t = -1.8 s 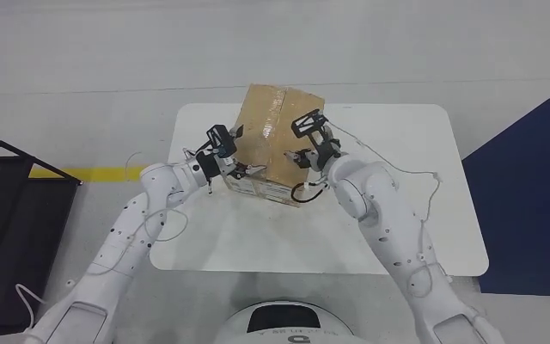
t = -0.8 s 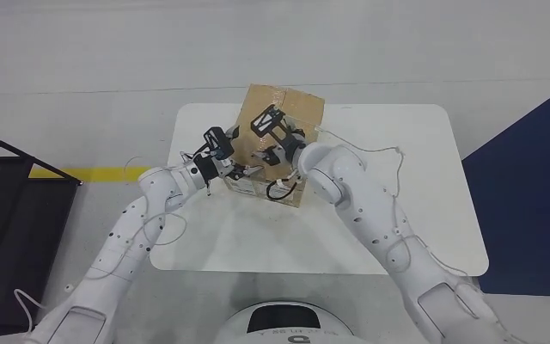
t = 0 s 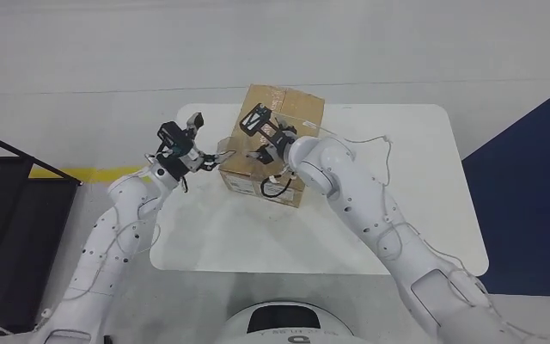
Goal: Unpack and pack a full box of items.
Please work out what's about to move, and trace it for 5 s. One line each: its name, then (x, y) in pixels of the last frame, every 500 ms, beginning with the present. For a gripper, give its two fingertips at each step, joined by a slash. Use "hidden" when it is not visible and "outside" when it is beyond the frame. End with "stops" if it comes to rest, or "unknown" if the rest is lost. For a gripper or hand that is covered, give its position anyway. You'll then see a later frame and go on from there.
clear packing tape strip: (235, 161) (233, 166) (231, 171) (229, 175) (229, 176) (229, 175) (231, 166) (236, 151) (238, 143) (240, 138) (245, 142)
robot's left gripper: (198, 112)/(236, 153) (166, 124)/(208, 159) (179, 124)/(217, 158) (186, 135)/(219, 171) (198, 133)/(227, 171) (199, 135)/(223, 169) (211, 139)/(211, 140) (219, 107)/(225, 116) (223, 96)/(225, 100) (228, 89)/(228, 89) (236, 97)/(242, 107)
robot's right gripper: (246, 159)/(280, 122) (240, 172)/(270, 131) (234, 191)/(257, 148) (230, 193)/(252, 149) (230, 193)/(251, 150) (230, 189)/(251, 149) (229, 190)/(251, 151) (230, 190)/(252, 152) (231, 189)/(253, 152) (231, 188)/(253, 151) (228, 168)/(247, 141)

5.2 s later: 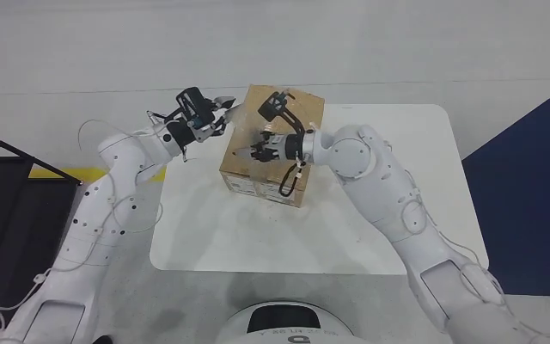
clear packing tape strip: (247, 144) (246, 144) (249, 144) (251, 148) (252, 152) (257, 151) (260, 149) (260, 149) (266, 142) (269, 136) (269, 136)
robot's left gripper: (234, 95)/(240, 106) (232, 93)/(240, 106) (232, 95)/(240, 108) (209, 77)/(243, 128) (197, 95)/(233, 144) (215, 112)/(244, 161) (237, 122)/(259, 172) (236, 125)/(257, 173) (235, 130)/(257, 176) (235, 130)/(260, 176) (236, 128)/(261, 175)
robot's right gripper: (233, 157)/(248, 138) (241, 170)/(259, 141) (241, 153)/(252, 139) (251, 130)/(251, 130) (258, 134)/(258, 134) (263, 128)/(263, 128) (266, 127)/(266, 127) (265, 127)/(269, 126) (265, 120)/(279, 116) (277, 87)/(308, 87) (277, 90)/(308, 89)

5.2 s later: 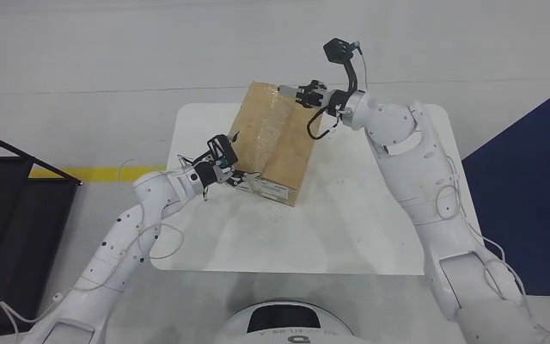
robot's left gripper: (236, 128)/(261, 175) (226, 123)/(255, 167) (235, 121)/(260, 165) (232, 119)/(260, 162) (233, 119)/(261, 161) (233, 120)/(262, 162) (231, 120)/(260, 162) (226, 122)/(256, 163) (226, 117)/(257, 160) (229, 124)/(259, 168) (237, 130)/(262, 177)
robot's right gripper: (277, 90)/(308, 89) (277, 90)/(308, 89) (277, 90)/(308, 89) (277, 91)/(308, 89) (273, 116)/(306, 113) (268, 120)/(282, 122) (267, 83)/(283, 98) (283, 57)/(302, 80) (280, 83)/(301, 98) (276, 86)/(298, 102) (274, 85)/(296, 102)

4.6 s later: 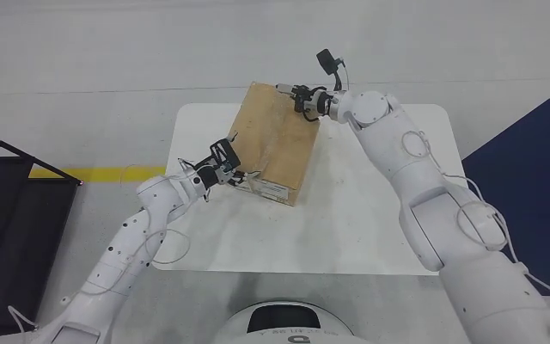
robot's left gripper: (233, 129)/(260, 174) (239, 131)/(263, 178) (240, 137)/(263, 185) (232, 122)/(259, 167) (237, 118)/(263, 162) (235, 119)/(263, 161) (234, 119)/(263, 161) (231, 117)/(260, 159) stops
robot's right gripper: (276, 86)/(298, 102) (274, 84)/(296, 101) (273, 83)/(296, 100) (274, 85)/(296, 102) (280, 68)/(299, 86) (259, 122)/(271, 128) (259, 150)/(260, 150) (262, 139)/(262, 139) (265, 116)/(265, 116) (274, 106)/(275, 106) (279, 108)/(279, 108)

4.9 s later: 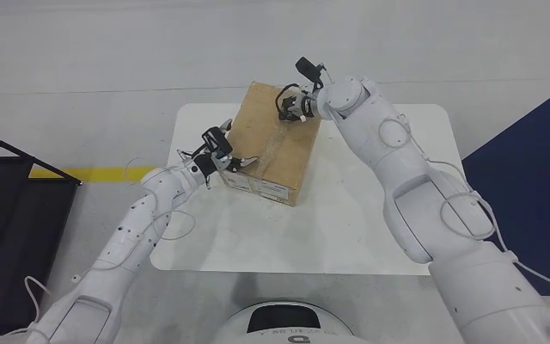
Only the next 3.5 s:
robot's left gripper: (228, 118)/(258, 159) (227, 118)/(256, 160) (226, 119)/(256, 161) (226, 120)/(257, 161) (213, 116)/(249, 157) (202, 118)/(240, 157) (191, 118)/(231, 154) (191, 118)/(231, 154)
robot's right gripper: (276, 109)/(277, 109) (283, 103)/(283, 103) (283, 103)/(283, 103) (273, 95)/(288, 105) (283, 78)/(294, 90) (308, 49)/(314, 68) (331, 44)/(332, 77) (331, 43)/(333, 79)

